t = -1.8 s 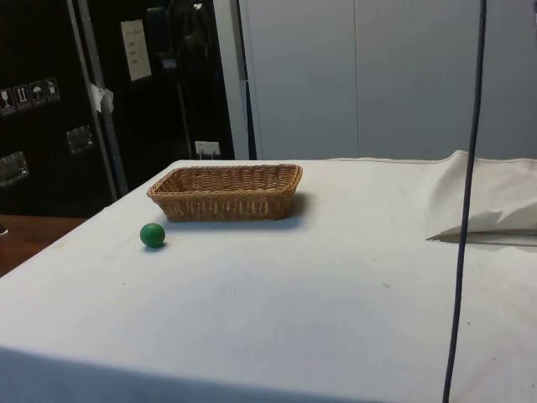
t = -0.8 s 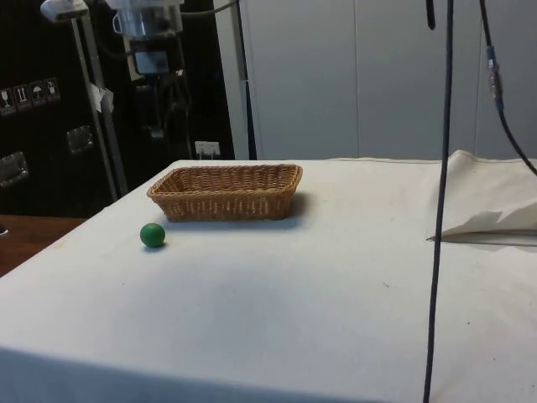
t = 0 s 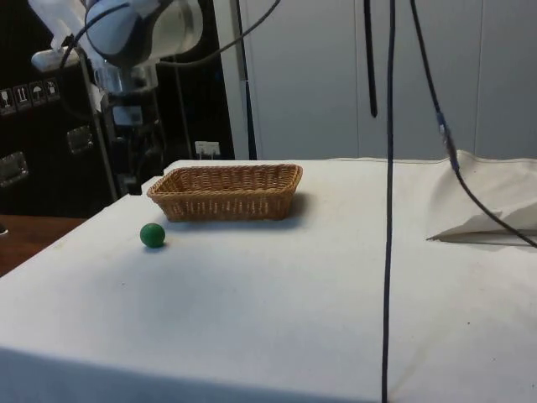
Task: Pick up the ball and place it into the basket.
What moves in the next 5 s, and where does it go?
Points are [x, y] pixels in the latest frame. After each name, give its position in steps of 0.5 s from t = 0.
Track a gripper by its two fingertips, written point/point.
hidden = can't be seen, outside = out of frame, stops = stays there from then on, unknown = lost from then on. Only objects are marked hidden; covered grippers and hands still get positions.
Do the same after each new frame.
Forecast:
green ball: [153, 235] [150, 237] [148, 240] [146, 241] [148, 238] [149, 235] [148, 216] [147, 187] [151, 160] [160, 141] [172, 135]
black robot gripper: [135, 194]/[158, 175] [135, 213]/[159, 194] [136, 233]/[160, 213] [136, 248]/[160, 229] [139, 248]/[158, 231] [142, 247]/[156, 233] [142, 229]/[154, 216] [139, 199]/[153, 186] [143, 170]/[157, 160] [152, 150]/[167, 140] [165, 143]/[178, 135]

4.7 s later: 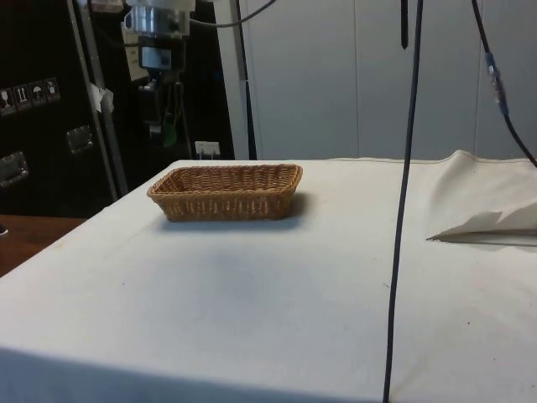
green ball: [164, 135] [177, 134] [188, 148] [198, 162] [207, 175] [212, 187] [209, 197] stops
black robot gripper: [156, 144]/[171, 134] [170, 143]/[183, 135] [182, 157]/[193, 149] [194, 171]/[203, 162] [204, 184]/[211, 175] [209, 196]/[216, 187] [209, 201]/[218, 186] [202, 180]/[215, 166] [195, 154]/[212, 142] [187, 130]/[206, 120] [172, 120]/[194, 111]

